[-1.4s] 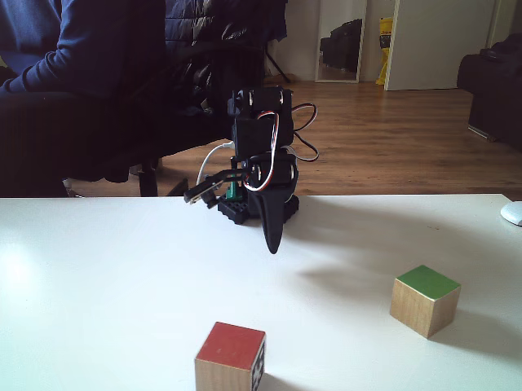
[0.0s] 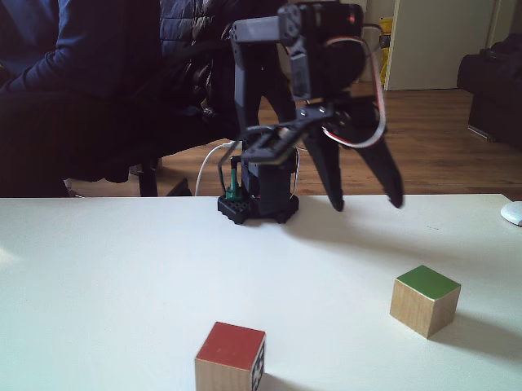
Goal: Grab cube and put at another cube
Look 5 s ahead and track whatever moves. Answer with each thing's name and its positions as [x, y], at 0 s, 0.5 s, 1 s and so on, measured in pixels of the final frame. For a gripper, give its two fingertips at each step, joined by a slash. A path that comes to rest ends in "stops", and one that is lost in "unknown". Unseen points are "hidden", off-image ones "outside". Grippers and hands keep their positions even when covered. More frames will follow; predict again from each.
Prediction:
green-topped wooden cube: [425, 301] [425, 301] [425, 301] [423, 299] [417, 287] [408, 260] [292, 241] [234, 249] [234, 272] [230, 298] [226, 306]
black robot gripper: [339, 211]/[398, 207] [379, 242]/[459, 254] [389, 279]/[470, 311] [397, 292]/[459, 322] [400, 285]/[447, 309] [394, 257]/[439, 279] [295, 239]/[308, 257] [244, 247]/[242, 267] [243, 271]/[241, 294] [239, 296]/[236, 323] [236, 304]/[232, 332]

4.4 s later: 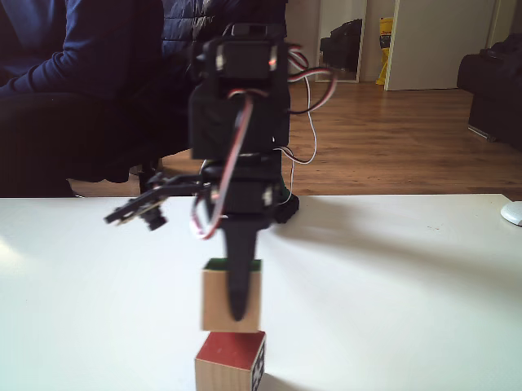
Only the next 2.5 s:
green-topped wooden cube: [232, 296] [225, 305] [230, 309] [230, 313] stops
black robot gripper: [241, 294]/[237, 321] [235, 304]/[231, 332] [239, 307]/[235, 335] [245, 224]/[244, 217] [250, 152]/[251, 124] [250, 133]/[248, 126]

